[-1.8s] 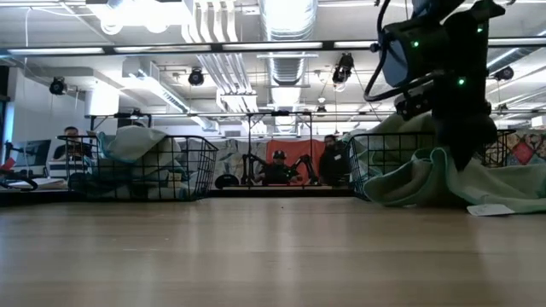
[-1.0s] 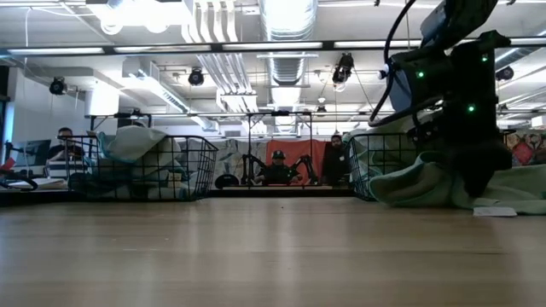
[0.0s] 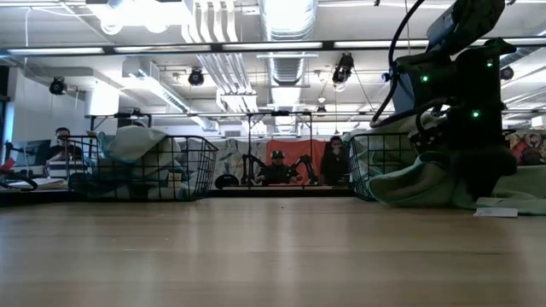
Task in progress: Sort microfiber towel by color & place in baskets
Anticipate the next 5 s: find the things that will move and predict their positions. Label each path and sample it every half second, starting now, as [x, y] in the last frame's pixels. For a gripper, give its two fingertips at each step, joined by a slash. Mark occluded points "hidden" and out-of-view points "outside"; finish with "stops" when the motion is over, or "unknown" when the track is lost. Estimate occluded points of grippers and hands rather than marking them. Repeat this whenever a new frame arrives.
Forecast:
green microfiber towel: [462, 184] [411, 158] [360, 131] [355, 111] [377, 95] [394, 95] [409, 98] [423, 104] [429, 122] [420, 136] [420, 136]
robot's right gripper: [476, 201]/[476, 201] [419, 156]/[419, 156] [351, 73]/[351, 73] [358, 29]/[358, 29] [382, 27]/[383, 27] [396, 6]/[396, 6] [410, 17]/[410, 17] [419, 57]/[421, 55] [426, 80]/[432, 76] [390, 83]/[396, 84] [347, 38]/[352, 44]

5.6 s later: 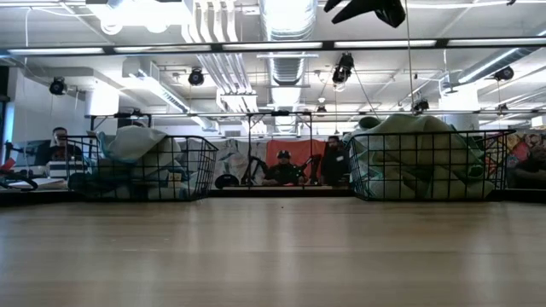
robot's left gripper: outside outside outside outside outside outside outside outside outside outside [86, 8]/outside
robot's right gripper: [330, 8]/[336, 17] outside/[335, 10] outside outside outside outside/[381, 8] [394, 27]/[389, 40] [404, 22]/[398, 36] [414, 37]/[407, 51] [417, 48]/[410, 61] [419, 63]/[413, 75]

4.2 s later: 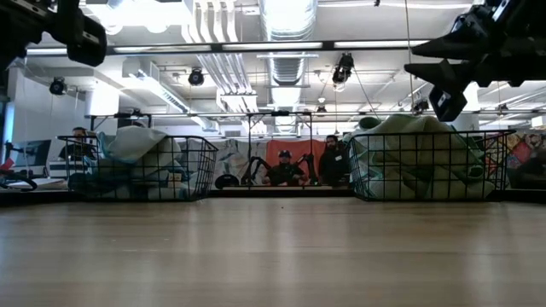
robot's left gripper: outside outside [87, 9]/outside [89, 26]/outside [88, 22]/outside [87, 22]/outside [87, 23]/outside [87, 23]/outside [87, 23]/outside [87, 19]/outside [86, 16]/outside
robot's right gripper: [415, 45]/[409, 58] [417, 49]/[410, 62] [420, 67]/[413, 78] [420, 67]/[413, 78] [423, 54]/[416, 67] [441, 5]/[432, 20] [447, 10]/[437, 24] [447, 45]/[439, 58] stops

